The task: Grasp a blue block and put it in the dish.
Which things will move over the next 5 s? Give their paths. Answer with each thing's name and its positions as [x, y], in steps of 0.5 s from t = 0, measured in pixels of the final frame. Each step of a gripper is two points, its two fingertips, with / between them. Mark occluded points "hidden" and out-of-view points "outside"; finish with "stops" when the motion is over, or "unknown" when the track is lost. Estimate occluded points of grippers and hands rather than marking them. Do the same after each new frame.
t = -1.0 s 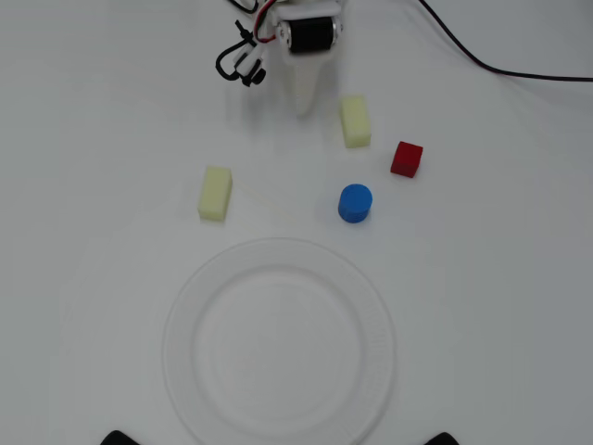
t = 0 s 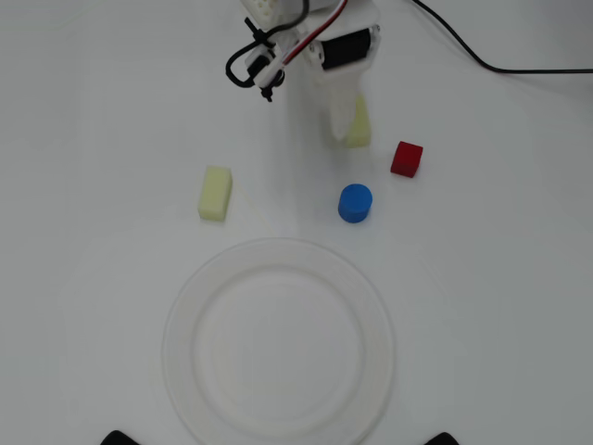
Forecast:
blue cylindrical block: [355, 203] [355, 203] [355, 203] [355, 203] [351, 193] [284, 232] [260, 295] [255, 318] hidden [258, 315] [241, 348]
white robot gripper: [340, 139]/[336, 130] [353, 174]/[343, 153] [366, 210]/[350, 176] [370, 226]/[354, 191] [363, 213]/[350, 183] [293, 253]/[288, 219] [268, 316]/[265, 281] [267, 348]/[263, 299] [288, 346]/[274, 270] [328, 233]/[304, 167] [293, 128]/[291, 80]

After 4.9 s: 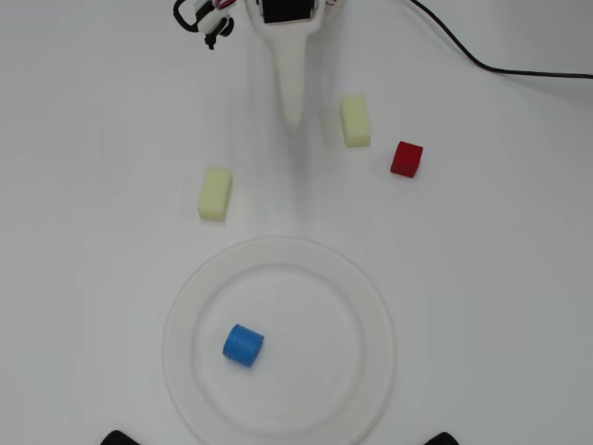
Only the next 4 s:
blue cylindrical block: [243, 345] [235, 361] [228, 377] [221, 393] stops
white robot gripper: [293, 129]/[291, 78] [294, 124]/[293, 87] [295, 118]/[295, 96] [296, 113]/[297, 105] stops

